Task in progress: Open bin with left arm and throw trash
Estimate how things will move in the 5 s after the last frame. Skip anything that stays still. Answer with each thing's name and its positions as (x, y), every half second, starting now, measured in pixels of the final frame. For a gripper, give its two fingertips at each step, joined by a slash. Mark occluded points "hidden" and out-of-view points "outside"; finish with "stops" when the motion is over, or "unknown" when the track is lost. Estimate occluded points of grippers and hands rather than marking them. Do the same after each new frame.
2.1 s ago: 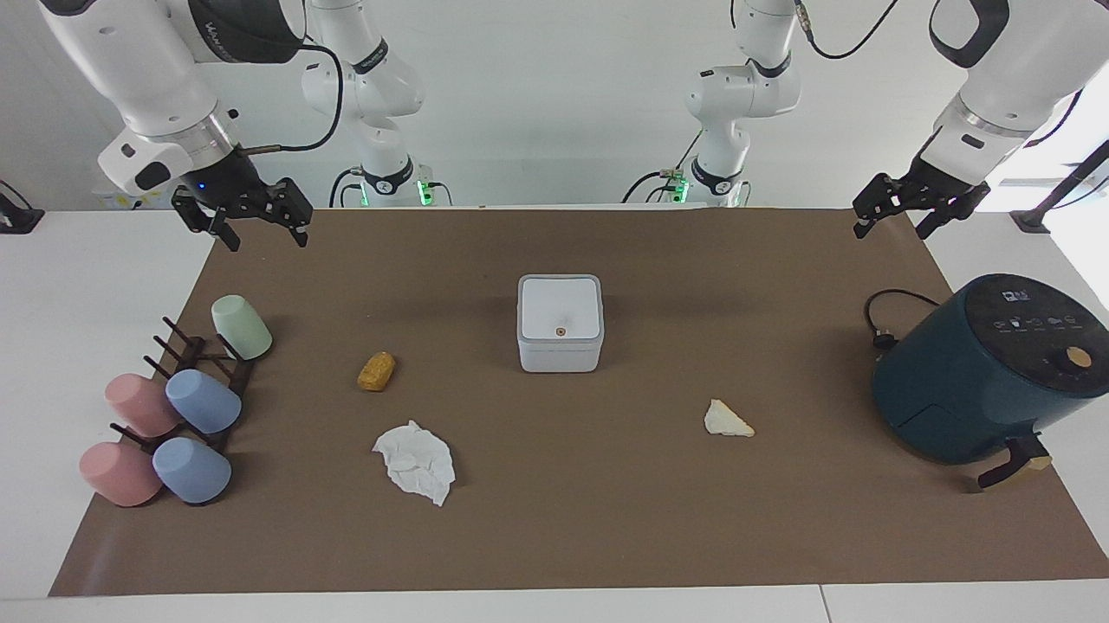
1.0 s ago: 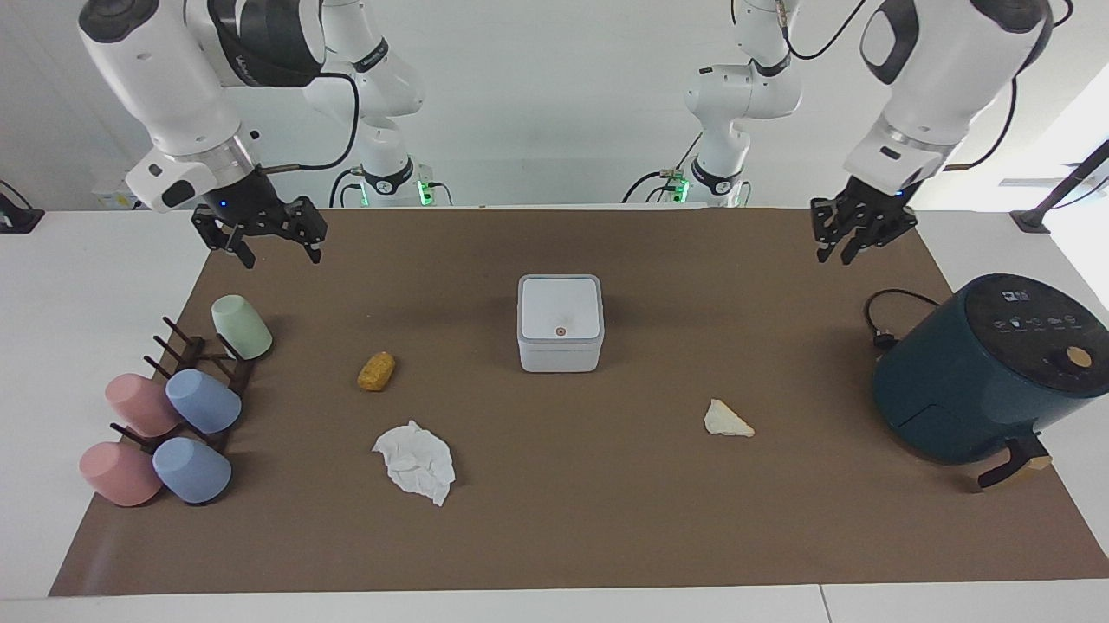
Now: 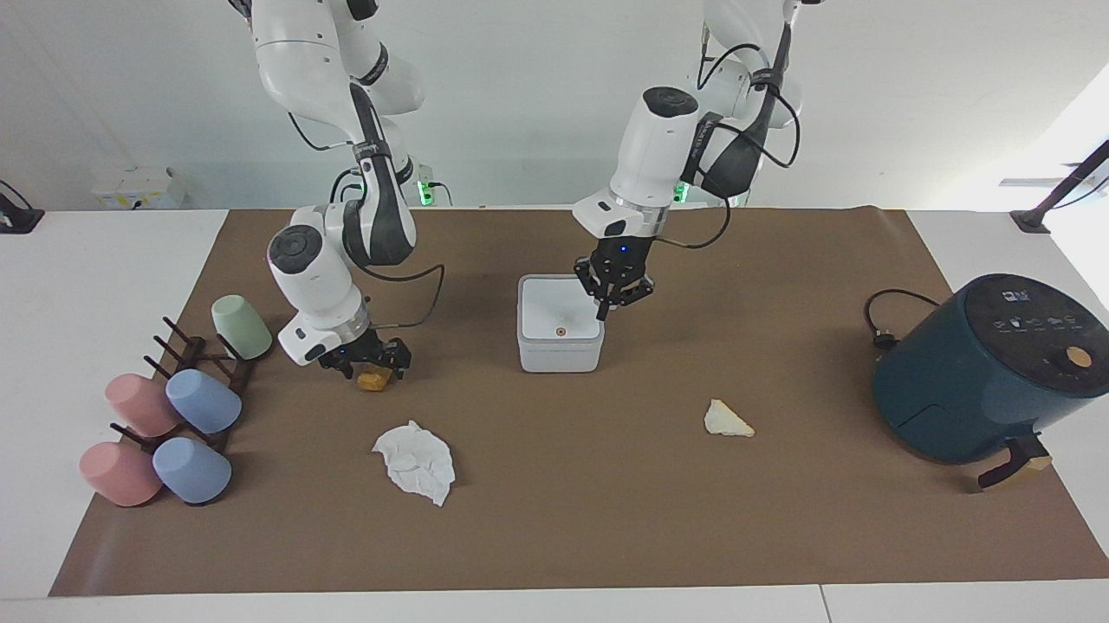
golden brown nugget: (376, 370) (374, 374) (369, 370) (360, 304) (451, 306) (544, 315) (554, 321) (565, 334) stops
robot's left gripper: (595, 321)/(596, 322) (567, 332)/(568, 333) (558, 336)/(558, 336) (618, 284)/(619, 284) (749, 252)/(762, 252) (825, 242)/(881, 241) (834, 270)/(892, 268) (763, 367)/(816, 363) (715, 400)/(763, 399) (697, 416)/(740, 416) (710, 420)/(725, 420)
robot's right gripper: (353, 377)/(399, 377) (358, 380)/(393, 381) (361, 372)/(382, 372) (326, 288)/(352, 287) (463, 313)/(488, 312) (549, 318)/(570, 319) (542, 318)/(569, 321) (514, 325)/(564, 328) (399, 414)/(455, 403) (403, 468)/(456, 454) (407, 479)/(459, 464)

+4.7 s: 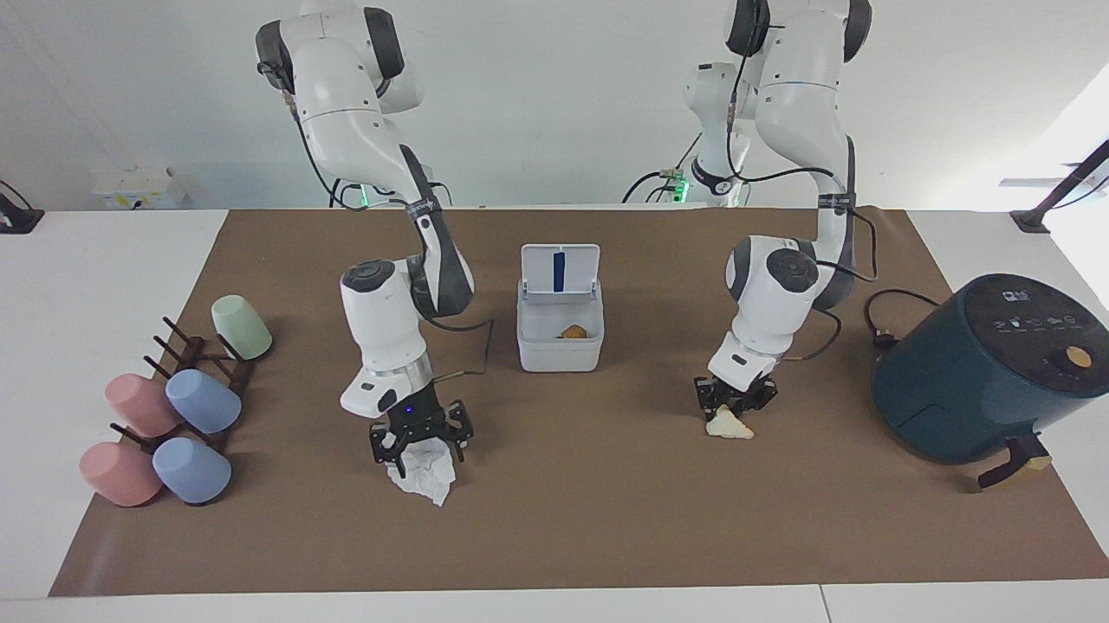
crumpled white tissue: (416, 460) (419, 465) (416, 464) (393, 410) (368, 339) (468, 321) (550, 307) (571, 300) (568, 302) (565, 322) (565, 322)
pale bread piece: (728, 422) (719, 412) (666, 362) (571, 305) (541, 326) (544, 334) (546, 336) (546, 336) (546, 336) hidden hidden
robot's left gripper: (710, 420)/(733, 420) (707, 413)/(713, 413) (659, 366)/(665, 366) (558, 306)/(563, 306) (546, 290)/(590, 293) (691, 276)/(744, 276) (823, 264)/(879, 265) (854, 241)/(913, 240) stops
robot's right gripper: (406, 475)/(459, 460) (413, 481)/(455, 468) (430, 469)/(431, 469) (397, 420)/(397, 420) (373, 333)/(374, 333) (462, 321)/(463, 321) (572, 316)/(573, 316) (576, 308)/(576, 308) (562, 306)/(575, 307) (525, 293)/(574, 298) (374, 302)/(433, 302)

